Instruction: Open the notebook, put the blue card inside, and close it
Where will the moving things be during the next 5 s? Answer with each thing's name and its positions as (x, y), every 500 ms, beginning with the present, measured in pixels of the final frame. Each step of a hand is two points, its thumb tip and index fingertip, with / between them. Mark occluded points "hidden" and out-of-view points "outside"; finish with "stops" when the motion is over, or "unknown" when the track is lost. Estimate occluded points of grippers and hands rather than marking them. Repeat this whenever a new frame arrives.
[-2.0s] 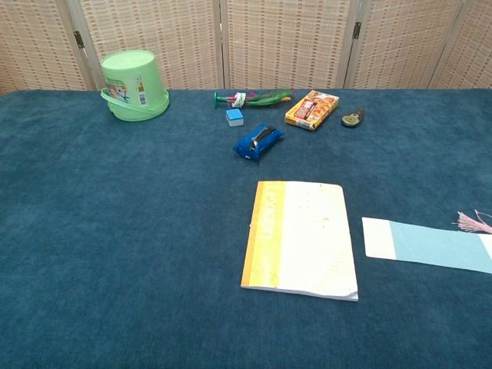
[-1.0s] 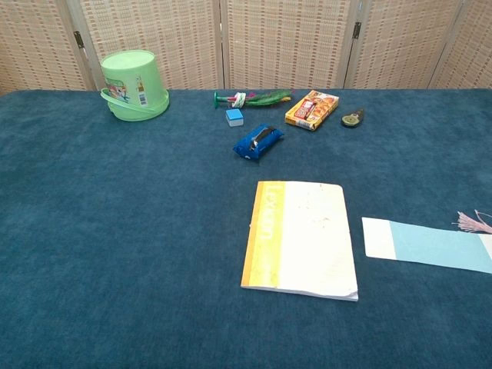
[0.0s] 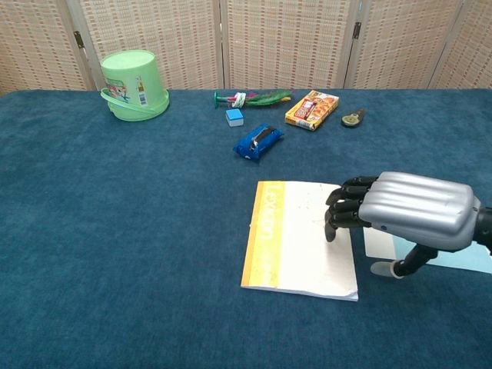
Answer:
yellow and white notebook: (300, 238) (300, 238) (292, 235) (284, 231) (280, 228) (271, 224) (282, 224) (331, 230) (324, 235) (308, 234) (285, 231)
blue card with pink tassel: (435, 246) (435, 246) (435, 246) (435, 246) (435, 246) (435, 246) (435, 246) (448, 248) stops
right robot hand: (373, 268)/(331, 240) (357, 271)/(314, 244) (346, 269)/(308, 249) (334, 262)/(310, 252) (327, 258)/(314, 253) (305, 241)/(300, 238) (323, 231)/(317, 229) (374, 214)/(368, 213) (299, 210)/(294, 212) (235, 214)/(230, 217) (192, 218)/(187, 221)

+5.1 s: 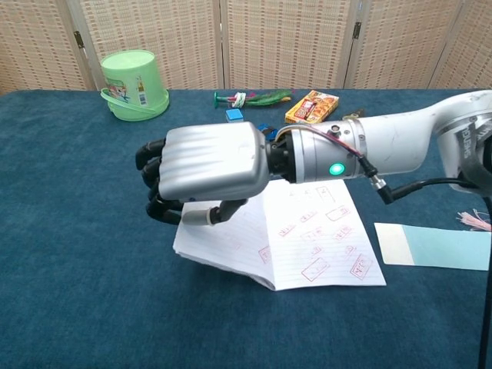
blue card with pink tassel: (448, 248) (448, 248) (448, 248) (448, 248) (448, 248) (448, 248) (448, 248) (448, 248) (449, 248) (450, 242) (448, 227)
right robot hand: (184, 218)/(178, 221) (174, 232)/(152, 228) (191, 218)/(110, 190) (257, 171)/(220, 157) (392, 192)/(357, 155) (468, 239)/(430, 188) (474, 274)/(433, 220) (472, 276)/(432, 224) (471, 274)/(434, 226) (471, 267)/(435, 221) (468, 251)/(428, 206)

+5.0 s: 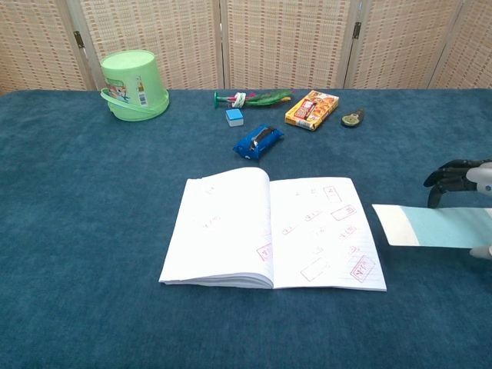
blue card with pink tassel: (451, 228) (407, 218) (374, 178) (346, 176) (328, 217) (319, 224) (312, 226) (307, 224) (300, 228) stops
right robot hand: (470, 252)/(432, 207) (435, 231)/(378, 200) (398, 185)/(346, 168) (368, 175)/(320, 165) (354, 204)/(303, 205) (344, 210)/(293, 214) (336, 212)/(286, 217) (331, 208)/(276, 214) (322, 192)/(251, 192) (334, 160)/(301, 172) (364, 164)/(336, 176)

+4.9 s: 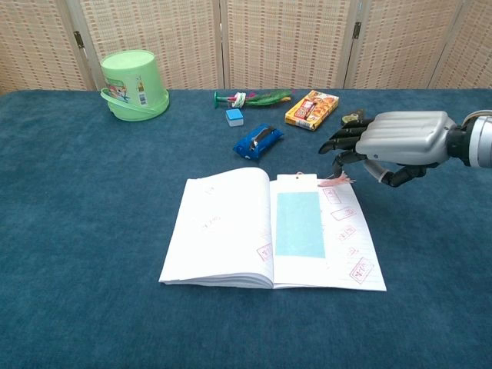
right robot hand: (365, 164)/(337, 176) (354, 167)/(328, 178) (340, 169)/(314, 180) (337, 164)/(312, 174) (371, 151)/(338, 147) (441, 139)/(393, 100) (485, 141)/(428, 93) (490, 147)/(439, 98) (490, 147)/(450, 97) (490, 146)/(458, 94) (490, 145)/(463, 93)
left robot hand: outside outside outside outside outside (0, 169)/(22, 89) (55, 207)/(103, 124) (103, 254)/(162, 174) (133, 276)/(192, 200) (148, 283)/(204, 209) (159, 285)/(211, 212)

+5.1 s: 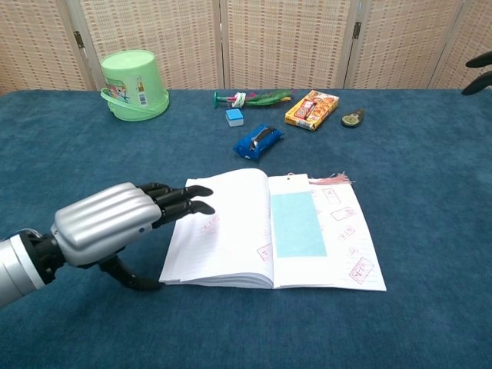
yellow and white notebook: (272, 232) (276, 230) (282, 227) (289, 224) (298, 218) (308, 214) (309, 214) (296, 216) (285, 223) (297, 234) (313, 241)
blue card with pink tassel: (298, 228) (301, 226) (307, 223) (314, 219) (321, 215) (330, 211) (330, 212) (315, 217) (298, 227) (299, 238) hidden
right robot hand: (490, 145)/(464, 93) (490, 142)/(469, 89) (490, 141)/(472, 88) (490, 141)/(473, 88) (490, 138)/(476, 85) (490, 130)/(483, 76) (490, 129)/(487, 75) (490, 127)/(485, 73) (490, 124)/(482, 70) outside outside
left robot hand: (161, 285)/(213, 212) (170, 282)/(217, 211) (178, 275)/(217, 211) (186, 268)/(216, 214) (194, 253)/(218, 217) (213, 234)/(231, 207) (216, 233)/(223, 223) (200, 218)/(206, 211) (193, 201)/(200, 195) (226, 197)/(234, 193) (272, 213)/(281, 210)

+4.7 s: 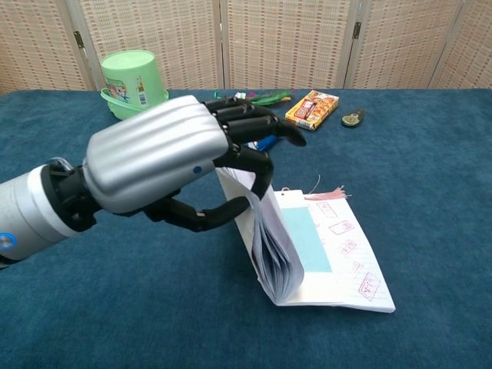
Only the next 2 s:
yellow and white notebook: (304, 239) (319, 242) (325, 242) (325, 249) (324, 251)
left robot hand: (246, 201)/(256, 198) (289, 221)/(298, 218) (317, 239)/(358, 216) (298, 229)/(363, 147) (160, 175)/(161, 101)

